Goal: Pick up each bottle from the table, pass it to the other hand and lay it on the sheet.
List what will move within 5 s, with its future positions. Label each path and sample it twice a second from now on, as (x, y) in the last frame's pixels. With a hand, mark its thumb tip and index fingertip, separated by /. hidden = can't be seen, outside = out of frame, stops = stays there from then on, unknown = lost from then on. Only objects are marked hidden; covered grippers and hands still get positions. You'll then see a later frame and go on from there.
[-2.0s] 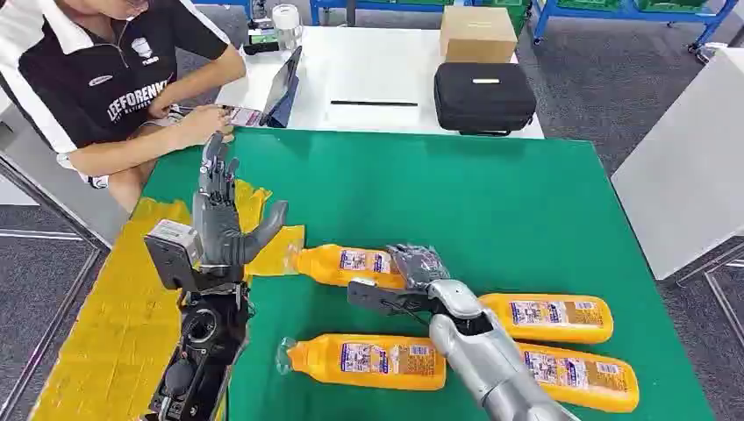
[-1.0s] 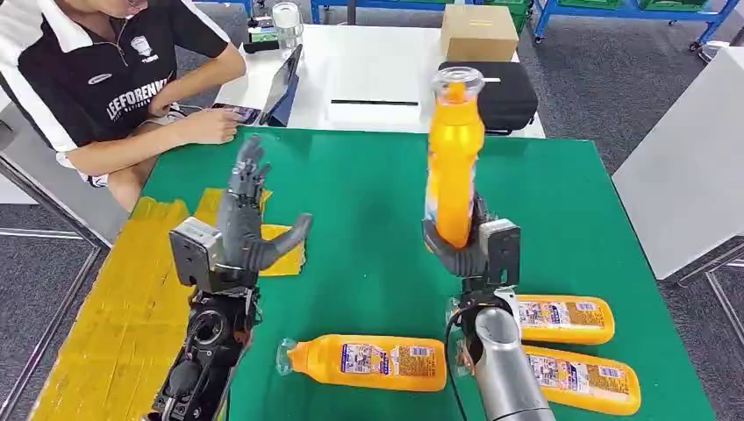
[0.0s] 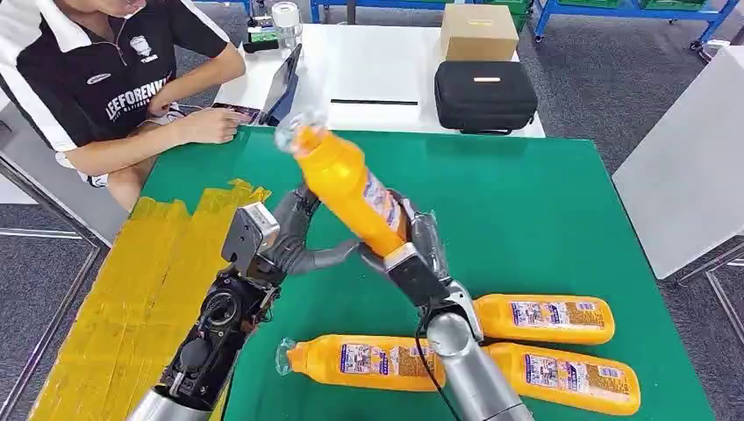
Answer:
orange detergent bottle: (349, 188) (317, 209) (309, 209) (299, 211) (268, 196) (235, 181) (226, 184) (241, 209) (254, 190) (267, 170) (260, 131)
left robot hand: (357, 244)/(338, 156) (353, 254)/(345, 162) (346, 248)/(343, 164) (336, 243)/(330, 181) (310, 218)/(292, 171) (277, 198)/(246, 155) (238, 206)/(223, 154) (253, 227)/(243, 181) (260, 225)/(247, 179) (267, 222)/(252, 176) (270, 224)/(239, 169)
right robot hand: (362, 248)/(391, 192) (345, 268)/(364, 202) (338, 265)/(356, 201) (329, 268)/(348, 202) (332, 276)/(358, 200) (344, 278)/(378, 196) (356, 276)/(394, 193) (359, 283)/(394, 201) (351, 304)/(364, 222) (343, 325)/(334, 244) (360, 362)/(330, 289)
human hand on the left: (232, 112)/(250, 117) (230, 109)/(245, 114) (229, 105)/(242, 110) (228, 103)/(240, 110) (231, 104)/(250, 111) (229, 106)/(244, 112) (226, 105)/(238, 111) (226, 109)/(239, 115) (226, 125)/(242, 122) (226, 141)/(245, 129) (217, 120)/(244, 133)

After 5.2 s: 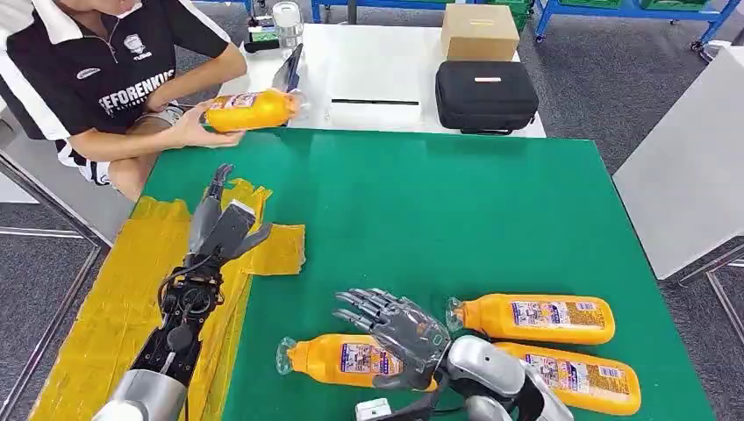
orange detergent bottle: (366, 361) (364, 353) (386, 321) (424, 272) (463, 223) (430, 212) (349, 244) (328, 253) (327, 254) (329, 255) (281, 237)
left robot hand: (270, 226)/(229, 164) (266, 223)/(222, 165) (275, 228)/(234, 168) (290, 238)/(259, 172) (306, 248)/(284, 177) (318, 257)/(313, 184) (325, 251)/(322, 180) (327, 247)/(330, 185) (328, 245)/(329, 203) (325, 242)/(329, 206) (293, 223)/(276, 191)
right robot hand: (374, 380)/(335, 313) (393, 384)/(358, 319) (409, 358)/(393, 299) (422, 313)/(436, 262) (436, 268)/(480, 225) (409, 265)/(453, 217) (356, 303)/(380, 239) (342, 312)/(360, 245) (340, 312)/(359, 245) (342, 314)/(360, 243) (369, 297)/(402, 236)
human hand on the left: (212, 102)/(243, 134) (222, 113)/(255, 140) (223, 113)/(252, 134) (216, 106)/(237, 121) (209, 98)/(223, 107) (210, 97)/(223, 105) (206, 98)/(218, 108) (206, 103)/(221, 115) (206, 101)/(219, 112) stops

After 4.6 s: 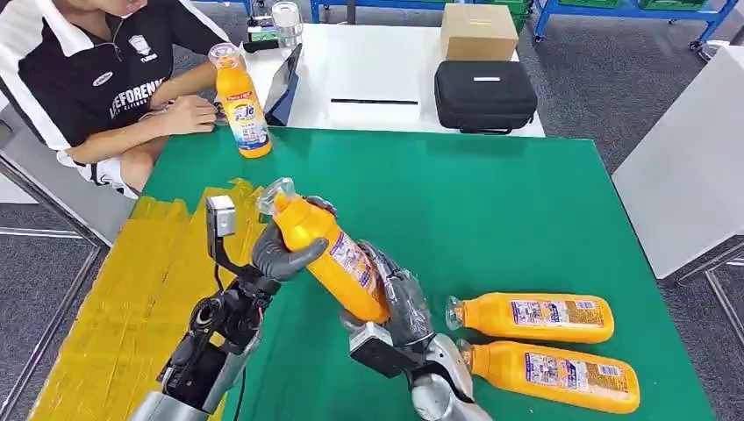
orange detergent bottle: (329, 255) (269, 232) (208, 227) (221, 239) (258, 216) (297, 183) (335, 150) (349, 133) stops
left robot hand: (324, 242)/(329, 206) (286, 219)/(262, 187) (255, 227)/(237, 186) (266, 252)/(257, 205) (271, 257)/(260, 207) (273, 258)/(256, 205) (274, 258)/(252, 202) (280, 262)/(243, 202) (281, 255)/(237, 195) (279, 247)/(234, 189) (277, 240)/(231, 184)
right robot hand: (343, 314)/(360, 242) (375, 293)/(413, 234) (401, 275)/(439, 229) (409, 268)/(448, 223) (414, 278)/(443, 221) (420, 291)/(435, 219) (425, 305)/(427, 217) (480, 301)/(477, 227) (528, 291)/(519, 226) (545, 305)/(532, 243) (554, 326)/(539, 264)

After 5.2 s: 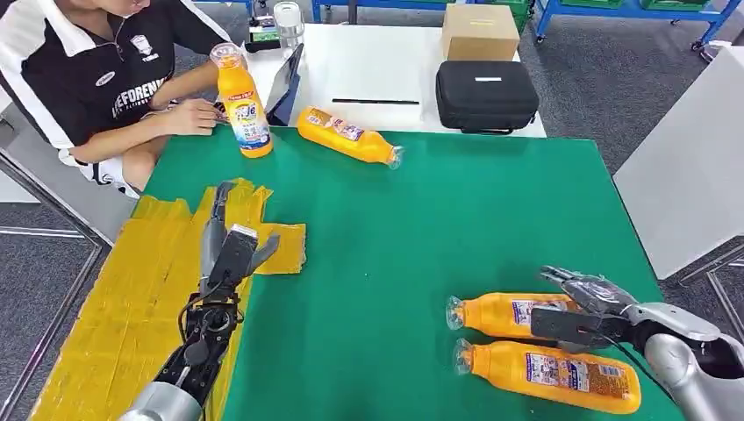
orange detergent bottle: (535, 317) (530, 306) (530, 301) (528, 297) (510, 265) (493, 233) (458, 214) (422, 219) (375, 229) (355, 238) (344, 245)
left robot hand: (277, 237)/(230, 183) (278, 237)/(231, 184) (286, 249)/(239, 194) (292, 249)/(248, 195) (305, 247)/(262, 187) (318, 245)/(277, 179) (335, 250)/(298, 174) (342, 258)/(312, 178) (350, 266)/(327, 192) (351, 269)/(328, 211) (350, 267)/(330, 218)
right robot hand: (558, 335)/(542, 272) (556, 328)/(548, 269) (538, 323)/(527, 263) (535, 320)/(530, 274) (502, 290)/(518, 254) (469, 261)/(505, 233) (429, 243)/(477, 221) (401, 250)/(443, 224) (365, 267)/(399, 231) (350, 281)/(381, 237) (340, 287)/(370, 242)

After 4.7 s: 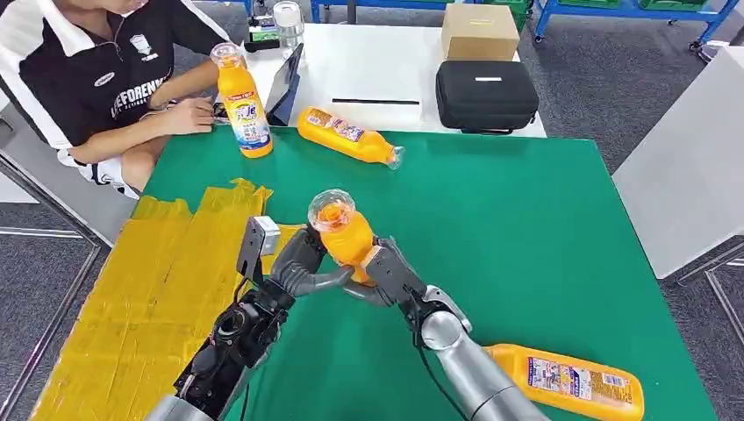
orange detergent bottle: (348, 242) (341, 247) (335, 252) (335, 251) (297, 231) (258, 211) (233, 218) (244, 238) (263, 227) (276, 193) (284, 159)
left robot hand: (351, 270)/(329, 219) (349, 265)/(330, 217) (348, 259)/(331, 216) (349, 257)/(332, 214) (316, 241)/(292, 199) (283, 225)/(251, 184) (274, 238)/(259, 187) (282, 261)/(279, 208) (289, 273)/(282, 212) (286, 274)/(268, 205) (274, 270)/(250, 204)
right robot hand: (344, 286)/(374, 240) (337, 288)/(368, 243) (329, 290)/(362, 247) (328, 288)/(362, 247) (340, 284)/(370, 225) (352, 279)/(378, 203) (363, 276)/(386, 192) (365, 281)/(386, 197) (366, 291)/(378, 206) (387, 320)/(384, 237) (439, 377)/(414, 297)

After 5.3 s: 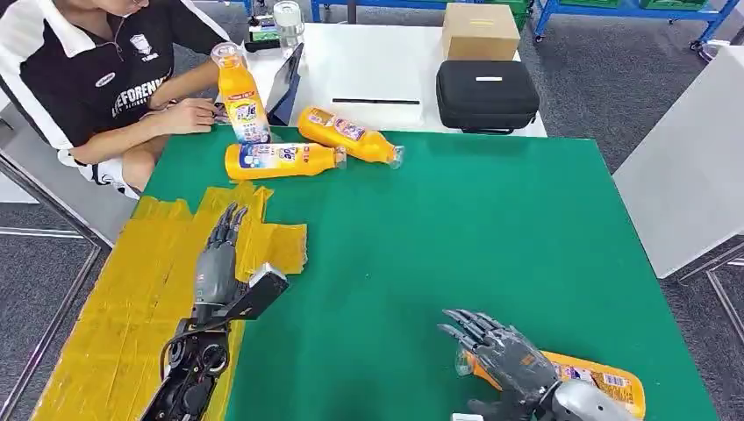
orange detergent bottle: (553, 379) (553, 379) (553, 379) (575, 388) (572, 361) (515, 327) (446, 309) (427, 297) (427, 295) (431, 305) (439, 302)
left robot hand: (263, 271)/(238, 205) (252, 277)/(227, 209) (252, 276)/(227, 209) (250, 273)/(224, 207) (253, 274)/(226, 211) (259, 272)/(234, 209) (273, 266)/(253, 202) (279, 263)/(260, 198) (280, 262)/(260, 200) (276, 265)/(256, 206) (272, 265)/(253, 207)
right robot hand: (468, 404)/(438, 326) (507, 398)/(489, 314) (525, 401)/(510, 323) (556, 407)/(547, 350) (564, 384)/(565, 333) (513, 354)/(512, 302) (448, 335)/(444, 284) (428, 322)/(415, 266) (429, 320)/(415, 262) (442, 333)/(427, 276) (457, 329)/(446, 277)

